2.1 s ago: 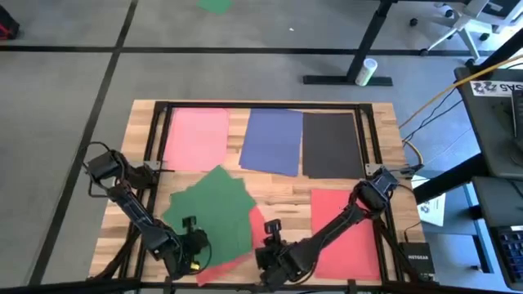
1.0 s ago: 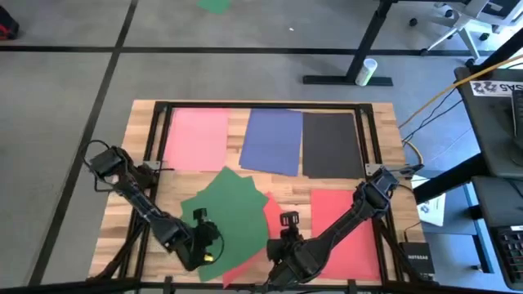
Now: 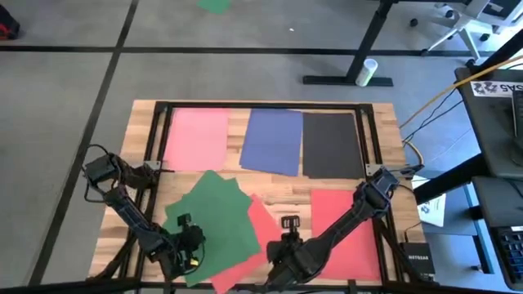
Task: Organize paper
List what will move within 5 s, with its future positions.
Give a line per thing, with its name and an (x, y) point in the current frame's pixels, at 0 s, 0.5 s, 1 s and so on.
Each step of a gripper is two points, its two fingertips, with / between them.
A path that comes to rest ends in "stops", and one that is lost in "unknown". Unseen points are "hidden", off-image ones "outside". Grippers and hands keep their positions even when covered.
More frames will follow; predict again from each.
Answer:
red paper sheet: (235, 243) (235, 243) (235, 243) (235, 240) (233, 239) (234, 240) (235, 240) (235, 240) (237, 241) (244, 239) (250, 232)
right gripper: (281, 232)/(278, 248) (274, 244)/(273, 260) (270, 246)/(270, 262) (270, 241)/(269, 256) (268, 243)/(268, 257) (266, 240)/(266, 253) (264, 238)/(264, 248) (264, 240)/(264, 245) (266, 238)/(266, 241) (271, 232)/(271, 235) (277, 224)/(277, 227)

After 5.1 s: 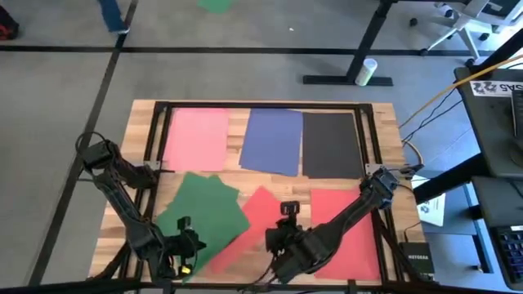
red paper sheet: (251, 231) (287, 217) (321, 197) (326, 209) (328, 217) (331, 222) (335, 227) (339, 232) stops
right gripper: (278, 222)/(278, 225) (307, 204)/(306, 207) (342, 201)/(344, 203) (346, 213)/(348, 215) (347, 219)/(349, 220) (344, 224)/(346, 225) (340, 231)/(342, 234) (335, 239)/(338, 242) (332, 245)/(334, 247) (329, 243)/(336, 248) (327, 240)/(338, 250)

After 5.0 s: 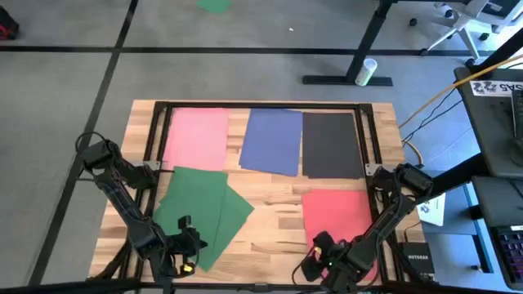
left gripper: (188, 238)/(191, 238) (188, 237)/(192, 237) (189, 237)/(192, 237) (189, 237)/(192, 237) (189, 237)/(192, 237) (189, 237)/(192, 237) (189, 237)/(192, 237) (188, 236)/(191, 237) (182, 235)/(186, 237) (172, 238)/(175, 242) (179, 236)/(182, 239)
right gripper: (327, 240)/(338, 250) (314, 216)/(321, 229) (301, 193)/(304, 208) (304, 194)/(307, 209) (311, 194)/(315, 209) (310, 187)/(314, 201) (312, 184)/(318, 199) (310, 188)/(316, 202) (294, 190)/(299, 204) (271, 192)/(271, 206) (266, 199)/(266, 213)

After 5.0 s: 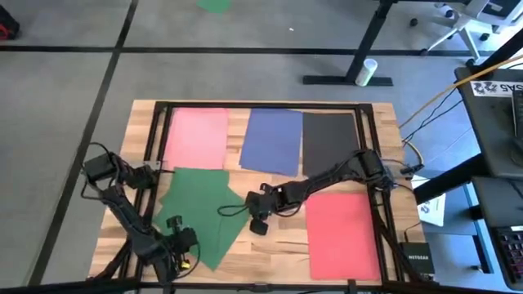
left gripper: (179, 236)/(182, 239) (183, 243)/(186, 246) (165, 246)/(169, 250) (157, 245)/(160, 249) (162, 246)/(166, 250) (169, 245)/(172, 249) (173, 241)/(176, 245) (175, 242)/(178, 246) (177, 244)/(180, 248) (175, 246)/(178, 250) (174, 248)/(177, 252)
right gripper: (266, 199)/(266, 213) (268, 212)/(270, 226) (269, 212)/(271, 226) (269, 211)/(271, 225) (270, 210)/(271, 224) (270, 210)/(271, 224) (270, 210)/(271, 224) (270, 210)/(271, 224) (270, 210)/(271, 224) (262, 213)/(265, 227) (245, 220)/(249, 234)

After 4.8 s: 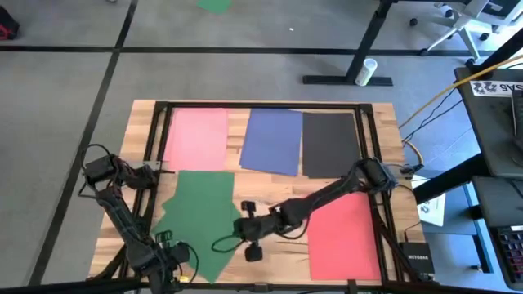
left gripper: (171, 248)/(174, 252) (178, 248)/(181, 252) (187, 250)/(190, 254) (192, 252)/(195, 255) (192, 252)/(195, 255) (191, 252)/(195, 255) (190, 252)/(194, 255) (187, 252)/(190, 256) (180, 250)/(184, 253) (163, 240)/(167, 244) (156, 232)/(160, 237)
right gripper: (252, 219)/(255, 233) (235, 223)/(239, 236) (236, 224)/(240, 237) (236, 225)/(240, 238) (235, 227)/(239, 239) (235, 229)/(239, 241) (240, 234)/(244, 246) (248, 238)/(252, 249) (248, 238)/(252, 250) (248, 236)/(253, 248) (252, 211)/(254, 224)

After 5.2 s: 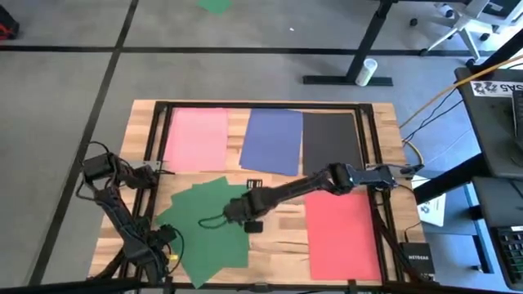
green paper stack: (206, 229) (206, 229) (210, 228) (214, 226) stops
left gripper: (156, 230)/(160, 235) (160, 228)/(164, 233) (170, 220)/(175, 225) (177, 214)/(181, 219) (181, 217)/(185, 222) (184, 230)/(188, 234) (188, 243)/(191, 247) (192, 252)/(195, 256) (197, 255)/(200, 258) stops
right gripper: (254, 195)/(254, 209) (253, 191)/(253, 204) (252, 191)/(252, 204) (248, 189)/(248, 202) (244, 185)/(244, 198) (242, 177)/(242, 190) (241, 169)/(240, 182) (240, 164)/(239, 178) stops

